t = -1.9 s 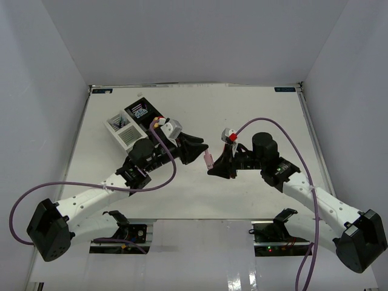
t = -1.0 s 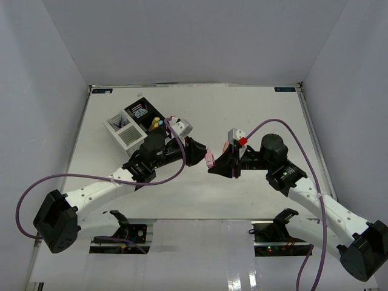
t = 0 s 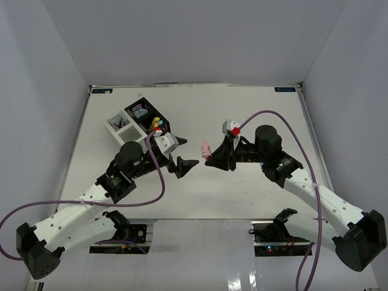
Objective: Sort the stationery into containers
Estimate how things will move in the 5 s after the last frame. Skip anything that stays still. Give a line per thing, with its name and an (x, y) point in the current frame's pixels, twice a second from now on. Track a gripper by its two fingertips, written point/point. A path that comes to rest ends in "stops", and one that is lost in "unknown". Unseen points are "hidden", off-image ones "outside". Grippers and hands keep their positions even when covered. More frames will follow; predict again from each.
pink highlighter: (206, 151) (204, 149) (204, 149) (204, 151) (205, 152) (205, 154) (206, 156) (207, 158) (207, 161) (206, 164) (207, 165)
robot's left gripper: (188, 141)/(199, 160) (191, 134)/(201, 157) (200, 136)/(207, 157) (205, 136)/(209, 150) (205, 138)/(209, 148) (206, 140)/(209, 149) (207, 142)/(209, 150) (207, 143)/(209, 152) (209, 137)/(211, 144) (210, 144)/(211, 150) (208, 156)/(209, 162)
robot's right gripper: (205, 162)/(205, 159) (203, 161)/(203, 158) (203, 161)/(203, 158) (203, 161)/(203, 158) (204, 163)/(204, 160) (205, 166)/(205, 163) (205, 165)/(205, 162) (204, 165)/(205, 162) (205, 169)/(205, 165) (206, 172)/(206, 169) (207, 172)/(207, 169)

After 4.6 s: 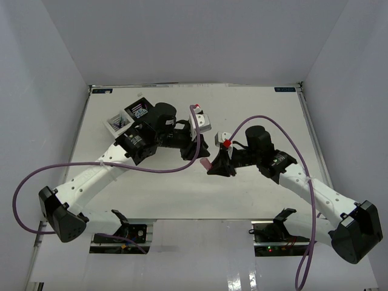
pink highlighter: (206, 164) (207, 165) (207, 165) (208, 165) (208, 165) (210, 165) (211, 165) (212, 164) (212, 161) (211, 158) (210, 151)
robot's left gripper: (209, 148)/(210, 154) (208, 157)/(209, 163) (208, 159)/(208, 163) (208, 162)/(208, 165) (208, 163)/(208, 166) (210, 163)/(211, 165) (212, 161)/(213, 164) (213, 161)/(213, 164) (213, 158)/(214, 160) (213, 158)/(214, 164) (211, 156)/(212, 163)
robot's right gripper: (207, 172)/(207, 169) (207, 172)/(207, 169) (207, 173)/(207, 170) (207, 173)/(207, 170) (208, 173)/(208, 170) (209, 174)/(210, 171) (210, 173)/(211, 170) (211, 171)/(211, 169) (211, 166)/(211, 164) (208, 162)/(209, 159) (208, 158)/(208, 155)

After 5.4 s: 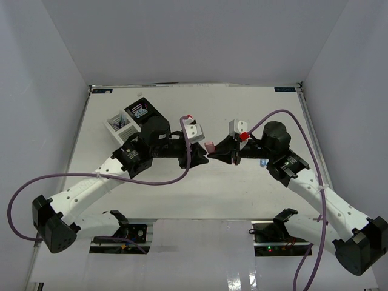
robot's left gripper: (207, 153)/(209, 161) (203, 142)/(206, 153) (213, 147)/(215, 154) (214, 152)/(215, 155) (190, 126)/(192, 128) (128, 111)/(131, 111) (125, 122)/(129, 121) (121, 124)/(135, 121) (122, 119)/(139, 117) (125, 118)/(142, 117) (129, 118)/(145, 117)
robot's right gripper: (207, 154)/(207, 150) (207, 158)/(207, 155) (206, 159)/(206, 156) (206, 168)/(207, 150) (213, 172)/(221, 154) (221, 166)/(234, 153) (228, 160)/(245, 153) (242, 160)/(262, 159) (256, 155)/(277, 159) (255, 154)/(273, 157) (256, 156)/(269, 158)

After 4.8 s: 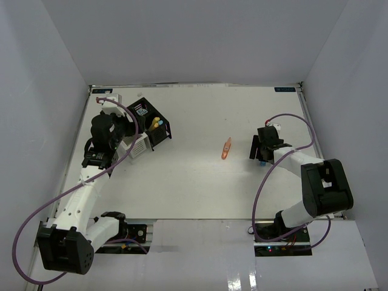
blue highlighter: (264, 156) (263, 155) (262, 154) (241, 149) (220, 145) (214, 142) (214, 140) (207, 136) (201, 135) (200, 145) (200, 152)
robot's left gripper: (127, 118)/(144, 117) (132, 118)/(148, 118) (140, 116)/(155, 118) (172, 125)/(181, 128) (200, 138)/(212, 138) (207, 141)/(222, 139) (217, 139)/(219, 139) (216, 140)/(218, 141) (202, 128)/(203, 130) (205, 146)/(206, 148) (205, 150)/(206, 153)
robot's right gripper: (256, 156)/(272, 158) (258, 156)/(266, 158) (258, 157)/(264, 158) (239, 147)/(244, 147) (216, 150)/(221, 146) (214, 149)/(218, 146) (215, 148)/(219, 144) (212, 152)/(228, 139) (212, 162)/(222, 145) (204, 168)/(209, 147) (200, 163)/(202, 144)

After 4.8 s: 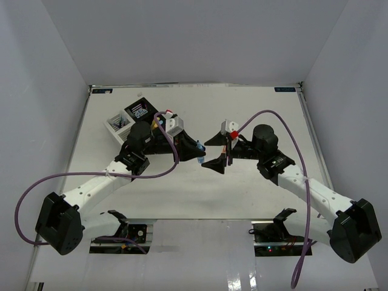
robot's left gripper: (206, 150)/(206, 152) (205, 149)/(205, 151) (205, 148)/(205, 150) (204, 146)/(205, 149) (204, 145)/(204, 147) (202, 143)/(203, 147) (198, 138)/(200, 146) (194, 133)/(196, 141) (195, 134)/(198, 141) (196, 136)/(199, 143) (176, 124)/(183, 137)
robot's right gripper: (201, 163)/(204, 144) (198, 162)/(199, 147) (197, 161)/(198, 150) (196, 159)/(197, 152) (196, 157)/(197, 154) (196, 157)/(197, 154) (197, 158)/(197, 155) (198, 161)/(198, 158) stops

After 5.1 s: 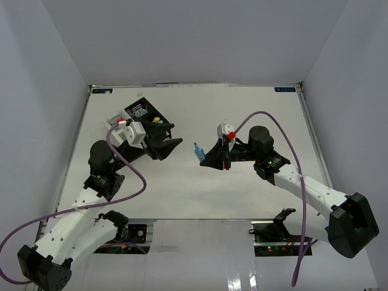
blue highlighter: (199, 153) (199, 153) (199, 153) (198, 154) (199, 155) (200, 154) (201, 157) (202, 161) (204, 162) stops
robot's left gripper: (175, 125)/(183, 138) (191, 141)/(193, 146) (198, 144)/(199, 148) (201, 141)/(202, 144) (204, 143)/(205, 147) (205, 148)/(206, 153) (203, 147)/(205, 154) (190, 125)/(198, 141) (195, 144)/(199, 157) (202, 155)/(204, 163) (205, 161)/(205, 163)
robot's right gripper: (199, 163)/(199, 160) (199, 163)/(199, 160) (199, 163)/(199, 160) (199, 164)/(199, 161) (200, 164)/(200, 161) (200, 163)/(200, 160) (200, 164)/(200, 161) (202, 168)/(202, 165) (205, 170)/(205, 167) stops

